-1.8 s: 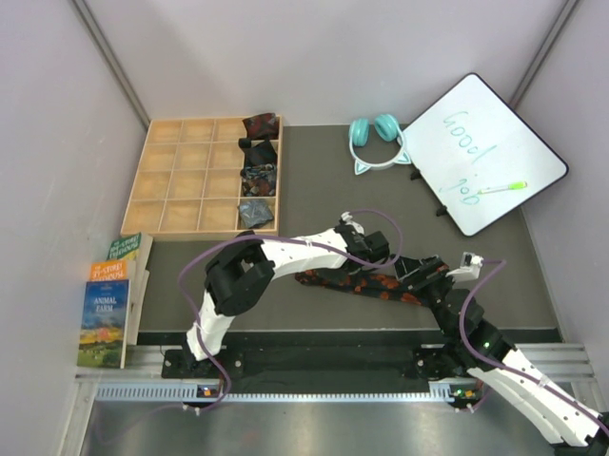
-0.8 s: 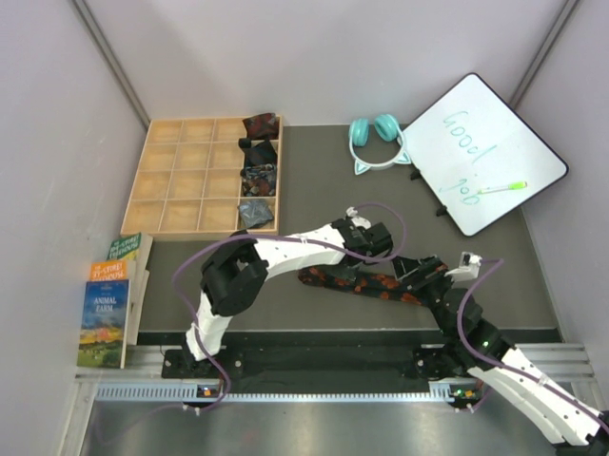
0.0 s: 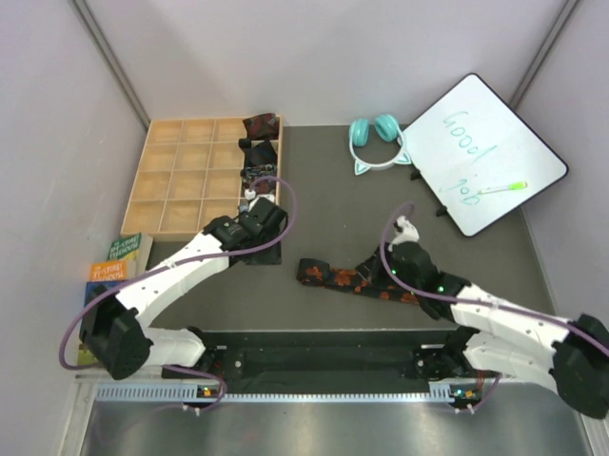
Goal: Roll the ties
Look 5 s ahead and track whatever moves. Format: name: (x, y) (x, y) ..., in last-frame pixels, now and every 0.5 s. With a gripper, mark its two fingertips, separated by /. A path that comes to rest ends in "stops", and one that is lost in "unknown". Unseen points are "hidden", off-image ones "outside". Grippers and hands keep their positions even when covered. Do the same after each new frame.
dark tie with orange flowers: (373, 287) (373, 287) (373, 287) (373, 287) (373, 287) (373, 287) (371, 286) (359, 283) (345, 280) stops
robot's left gripper: (265, 260)/(278, 260) (269, 264)/(280, 263) (278, 264)/(289, 262) (289, 266)/(303, 264) (297, 270)/(310, 269) (302, 275)/(312, 273) (306, 275)/(310, 274) (288, 269)/(292, 268) (276, 264)/(281, 265) (287, 266)/(292, 268) (288, 263)/(292, 265)
robot's right gripper: (357, 267)/(357, 267) (323, 261)/(323, 261) (320, 269)/(320, 269) (325, 274)/(325, 274) (325, 274)/(325, 274) (325, 275)/(325, 275) (326, 274)/(326, 274) (342, 268)/(342, 268) (367, 273)/(367, 273) (372, 270)/(372, 270) (373, 269)/(374, 269)

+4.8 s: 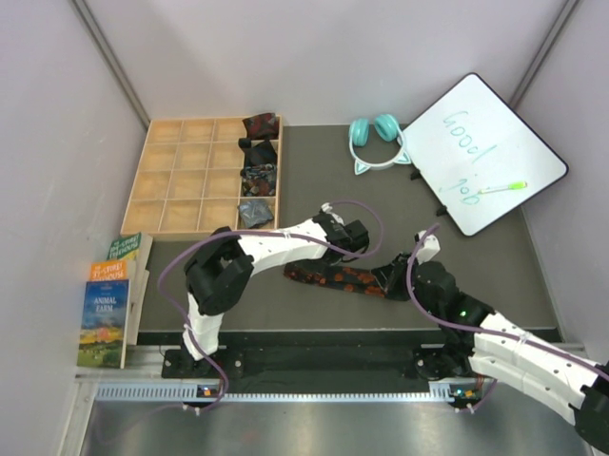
dark tie with orange flowers: (348, 281) (338, 279) (328, 278) (329, 278) (331, 278) stops
robot's left gripper: (293, 264)/(297, 266) (278, 258)/(282, 260) (267, 257)/(271, 259) (276, 258)/(280, 260) (288, 265)/(292, 268) (294, 267)/(308, 275) (295, 254)/(311, 259) (269, 288)/(270, 288) (287, 286)/(287, 286) (290, 289)/(290, 289) (291, 281)/(291, 281)
robot's right gripper: (373, 269)/(373, 269) (373, 269)/(374, 269) (374, 268)/(374, 268) (379, 269)/(379, 269) (380, 267)/(380, 267) (380, 267)/(380, 267) (377, 272)/(379, 272) (312, 213)/(322, 214) (297, 234)/(304, 234) (295, 243)/(299, 243) (294, 249)/(297, 249)

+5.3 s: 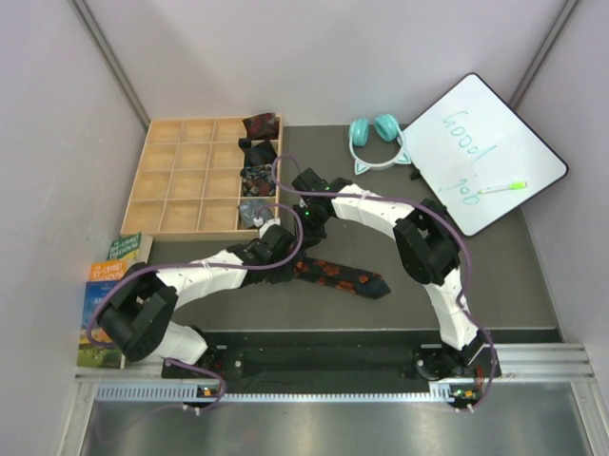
robot's left gripper: (291, 276)/(291, 276) (288, 271)/(288, 271) (285, 270)/(288, 270) (267, 251)/(279, 249) (265, 243)/(278, 240) (266, 251)/(282, 247) (270, 258)/(287, 254) (278, 259)/(291, 256) (282, 260)/(287, 258) stops
robot's right gripper: (295, 251)/(298, 251) (294, 253)/(296, 253) (295, 241)/(299, 241) (310, 241)/(313, 241) (296, 249)/(296, 249) (298, 259)/(298, 259) (301, 263)/(301, 263) (301, 264)/(301, 264) (301, 265)/(301, 265) (309, 267)/(309, 267) (359, 287)/(359, 287)

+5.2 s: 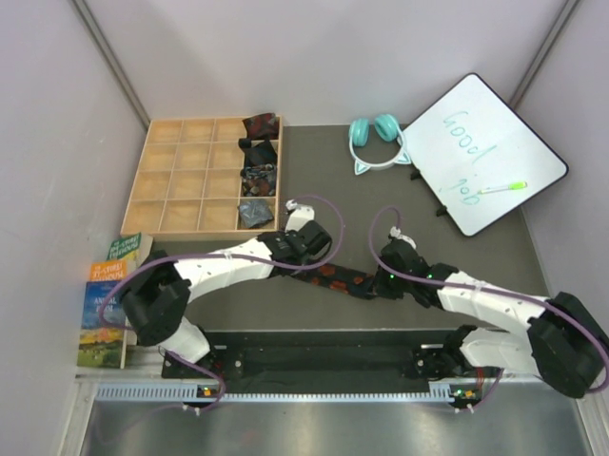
robot's left gripper: (289, 259)/(296, 260) (306, 262)/(313, 264) (318, 270)/(323, 273) (320, 273)/(332, 282) (326, 271)/(347, 283) (298, 246)/(327, 252) (275, 257)/(300, 255) (285, 258)/(307, 256) (291, 260)/(311, 259) (298, 269)/(315, 268) (306, 270)/(314, 269)
robot's right gripper: (368, 290)/(368, 290) (377, 282)/(377, 282) (385, 278)/(385, 278) (387, 279)/(387, 279) (387, 279)/(387, 279) (372, 278)/(376, 280) (334, 273)/(340, 276) (327, 272)/(332, 274) stops

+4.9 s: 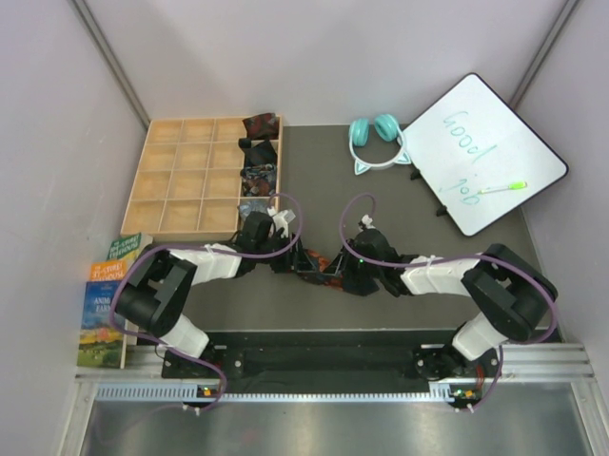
dark tie with orange flowers: (336, 274) (331, 270) (329, 268) (332, 267) (337, 266) (343, 265) (346, 265) (337, 265) stops
robot's left gripper: (304, 270)/(315, 269) (303, 265)/(309, 265) (296, 257)/(304, 259) (302, 254)/(308, 258) (315, 257)/(321, 261) (321, 261)/(327, 265) (323, 263)/(338, 273) (331, 265)/(353, 276) (313, 262)/(324, 264) (307, 289)/(307, 289) (317, 286)/(317, 286)
robot's right gripper: (324, 272)/(328, 274) (331, 269)/(335, 271) (374, 271)/(379, 274) (390, 275)/(396, 278) (391, 276)/(396, 279) (391, 276)/(396, 279) (391, 276)/(396, 279) (391, 276)/(396, 279) (390, 273)/(401, 278) (344, 210)/(349, 212) (329, 232)/(338, 234)

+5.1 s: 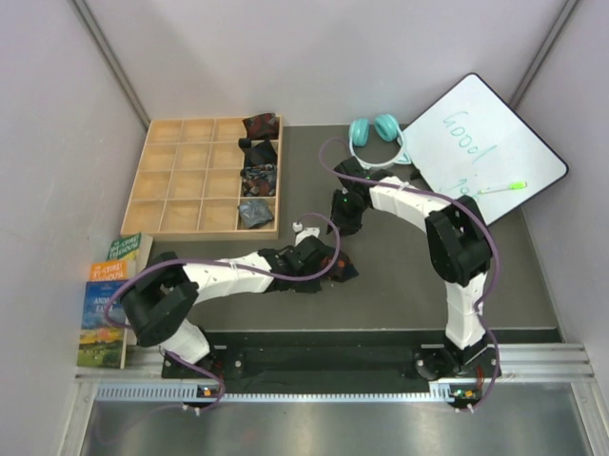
dark tie with orange flowers: (334, 265) (334, 265) (334, 262) (333, 260) (331, 260) (330, 259) (330, 259) (330, 259) (328, 254) (325, 250) (307, 231)
robot's left gripper: (317, 287)/(317, 287) (326, 280)/(326, 280) (326, 273)/(326, 273) (322, 277)/(325, 277) (303, 265)/(321, 267) (295, 248)/(314, 249) (304, 254)/(322, 256) (310, 260)/(326, 261) (323, 257)/(329, 257) (328, 255)/(331, 255) (293, 229)/(298, 228)
robot's right gripper: (329, 233)/(337, 236) (325, 245)/(333, 247) (321, 246)/(329, 249) (322, 244)/(329, 247) (343, 233)/(352, 237) (368, 267)/(377, 271) (369, 282)/(379, 285) stops

